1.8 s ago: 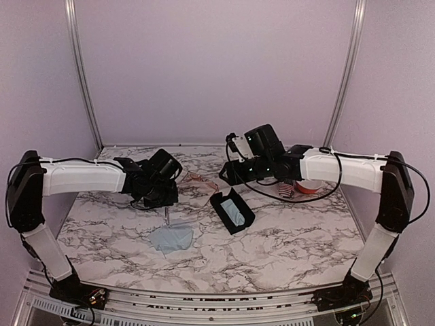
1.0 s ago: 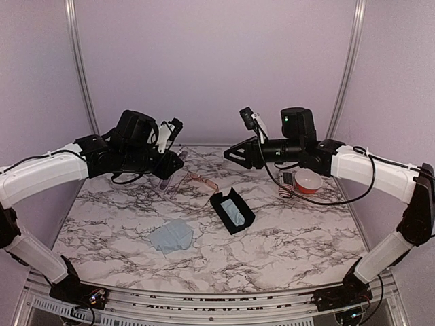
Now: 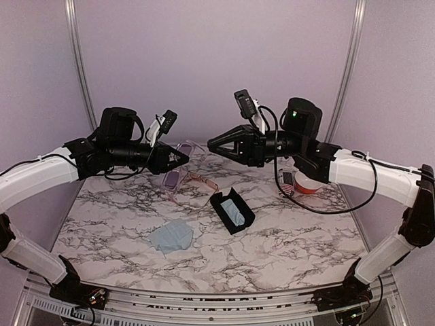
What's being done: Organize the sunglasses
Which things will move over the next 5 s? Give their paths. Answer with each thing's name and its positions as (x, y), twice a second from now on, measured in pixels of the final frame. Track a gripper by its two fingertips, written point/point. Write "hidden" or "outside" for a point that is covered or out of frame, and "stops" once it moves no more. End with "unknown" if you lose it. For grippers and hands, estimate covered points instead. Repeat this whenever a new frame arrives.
clear sunglasses with purple lenses: (179, 166) (178, 164) (177, 163) (175, 163) (175, 161) (175, 160) (175, 159) (175, 158) (174, 156) stops
robot's left gripper: (186, 159)/(188, 160) (187, 158)/(188, 159) (185, 156)/(187, 156) (184, 154)/(186, 155) (182, 152)/(184, 152) (182, 148)/(184, 149) (183, 148)/(184, 148) (183, 147)/(185, 147) (181, 144)/(182, 145) stops
robot's right gripper: (209, 148)/(208, 146) (186, 165)/(184, 163) (176, 174)/(175, 172) (169, 176)/(168, 174) (183, 164)/(185, 157) (179, 174)/(183, 169) (177, 168)/(178, 163) (180, 169)/(178, 163) (178, 164)/(174, 162) (172, 163)/(171, 163) (171, 161)/(171, 161)

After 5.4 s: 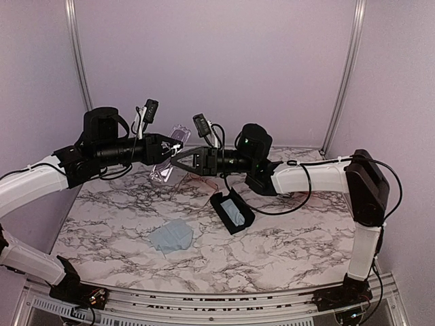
clear sunglasses with purple lenses: (171, 154) (176, 168) (187, 172) (191, 177) (192, 178) (190, 176) (184, 169) (175, 161) (175, 164) (176, 167) (179, 168)
robot's left gripper: (175, 144)/(181, 145) (174, 147)/(177, 148) (178, 150)/(180, 150) (183, 154)/(184, 154) (184, 154)/(184, 154) (181, 151)/(182, 151) (173, 147)/(174, 147) (165, 139)/(166, 140) (164, 146)/(164, 146) (165, 144)/(166, 144) (168, 146)/(168, 146)
robot's right gripper: (171, 161)/(171, 160) (183, 151)/(183, 150) (196, 158)/(200, 155) (196, 173)/(197, 168) (192, 174)/(191, 172) (202, 162)/(207, 156) (227, 176)/(236, 167) (234, 198)/(240, 185) (219, 215)/(218, 206) (205, 220)/(203, 211) (198, 216)/(196, 206)

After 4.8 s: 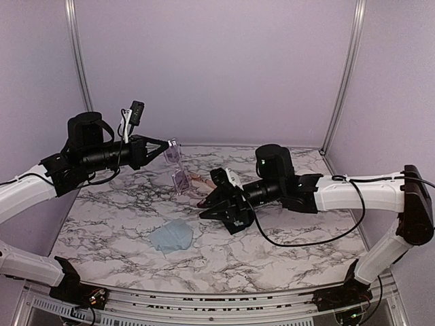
clear sunglasses with purple lenses: (178, 168) (180, 169) (182, 170) (183, 173) (183, 174) (183, 174) (184, 175) (185, 177) (187, 181) stops
robot's left gripper: (166, 145)/(167, 145) (170, 148)/(170, 148) (172, 148)/(172, 148) (173, 150)/(173, 150) (173, 151)/(174, 151) (172, 151)/(173, 151) (174, 151)/(174, 152) (175, 153)/(175, 153) (177, 156)/(177, 156) stops
robot's right gripper: (200, 217)/(198, 208) (197, 213)/(195, 204) (193, 211)/(191, 199) (191, 210)/(188, 195) (187, 202)/(184, 183) (183, 182)/(184, 162) (205, 158)/(211, 146) (196, 178)/(197, 172) (193, 181)/(192, 177) (192, 184)/(191, 181) (189, 183)/(189, 182)

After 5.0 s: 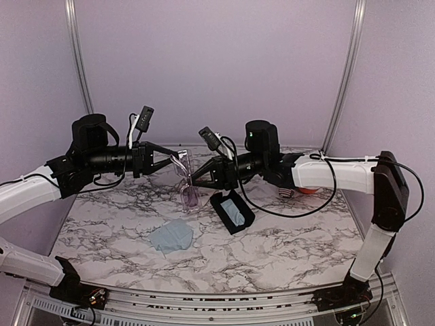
clear sunglasses with purple lenses: (186, 181) (186, 181) (193, 183) (213, 186) (226, 191) (232, 199) (234, 204) (234, 207) (233, 208) stops
robot's left gripper: (177, 156)/(178, 156) (177, 155)/(178, 157) (172, 149)/(175, 151) (162, 141)/(167, 143) (161, 144)/(171, 147) (157, 147)/(174, 151) stops
robot's right gripper: (189, 183)/(189, 182) (189, 183)/(189, 183) (197, 184)/(196, 184) (216, 187)/(216, 186) (231, 192)/(231, 192) (234, 197)/(234, 197) (237, 202)/(238, 202) (236, 204)/(237, 204) (235, 201)/(236, 201) (235, 208)/(236, 208) (235, 212)/(236, 212)

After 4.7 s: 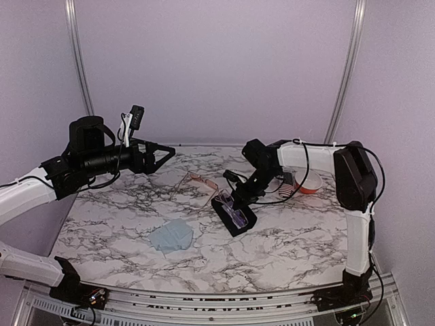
clear sunglasses with purple lenses: (232, 210) (233, 211) (234, 212) (236, 209) (236, 210) (232, 215) (229, 219) (229, 221) stops
black glasses case: (234, 214) (234, 215) (235, 215) (235, 215) (235, 215) (233, 218) (230, 221) stops
robot's left gripper: (157, 147)/(174, 151) (157, 147)/(174, 151) (157, 147)/(174, 151) (157, 147)/(174, 151) (157, 146)/(174, 151) (157, 146)/(174, 151) (157, 146)/(174, 151) (157, 148)/(174, 152) (163, 149)/(180, 153) (186, 201)/(196, 203) (199, 220)/(207, 220)
robot's right gripper: (235, 208)/(235, 208) (235, 213)/(236, 213) (236, 212)/(236, 212) (238, 207)/(239, 207) (240, 209)/(240, 209) (235, 211)/(235, 211) (230, 219)/(230, 219) (229, 219)/(233, 220) (232, 207)/(236, 207) (238, 213)/(238, 213) (234, 215)/(235, 215)

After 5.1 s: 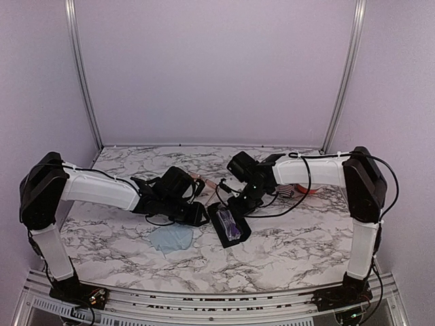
robot's left gripper: (201, 220)/(209, 221) (207, 224)/(214, 225) (209, 226)/(215, 226) stops
robot's right gripper: (234, 217)/(234, 217) (230, 222)/(230, 222) (225, 225)/(225, 225) (225, 221)/(225, 221) (223, 206)/(223, 206) (252, 197)/(252, 197) (248, 209)/(248, 209) (242, 213)/(242, 213) (231, 216)/(231, 216) (227, 219)/(227, 219) (224, 220)/(224, 220)

